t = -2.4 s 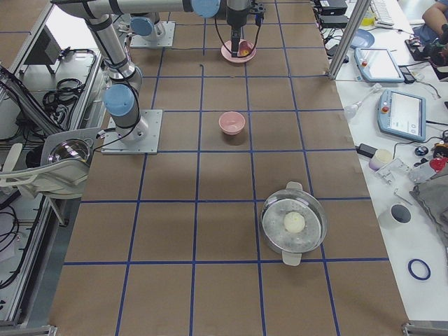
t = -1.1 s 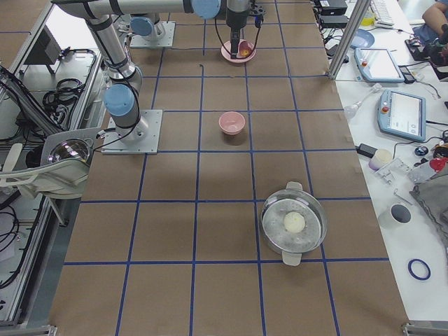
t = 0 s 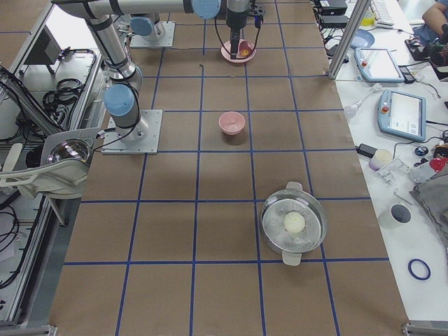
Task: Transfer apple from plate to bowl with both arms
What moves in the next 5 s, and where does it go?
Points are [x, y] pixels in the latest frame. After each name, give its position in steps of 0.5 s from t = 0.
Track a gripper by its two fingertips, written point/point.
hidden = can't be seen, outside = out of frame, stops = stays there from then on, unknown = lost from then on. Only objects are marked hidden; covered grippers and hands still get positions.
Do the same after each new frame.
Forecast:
right gripper: [234, 59]/[234, 53] [234, 59]/[234, 53] [234, 59]/[234, 54] [236, 71]/[237, 66] [240, 95]/[243, 90] [242, 114]/[246, 110] [239, 121]/[244, 118] [235, 129]/[241, 126] [232, 132]/[239, 131] [233, 119]/[239, 118] [230, 102]/[236, 102]

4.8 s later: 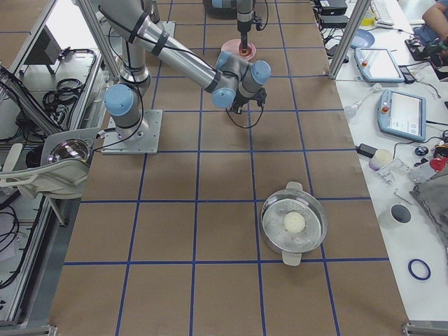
red-yellow apple: [245, 48] hidden hidden hidden [251, 50] [246, 56] [236, 68] [228, 76] [226, 80] stops
left gripper: [244, 52]/[244, 46] [244, 52]/[244, 47] [245, 49]/[245, 44] [246, 45]/[246, 40] [248, 49]/[248, 45] [245, 59]/[245, 53] [236, 72]/[235, 65] [230, 80]/[228, 73] [229, 78]/[227, 71] [230, 74]/[228, 68] outside
right gripper: [233, 112]/[239, 112] [227, 91]/[233, 92] [228, 89]/[233, 88] [231, 88]/[235, 86] [240, 79]/[243, 75] [244, 71]/[246, 66] [243, 64]/[244, 60] [240, 60]/[241, 55] [236, 59]/[237, 54] stops

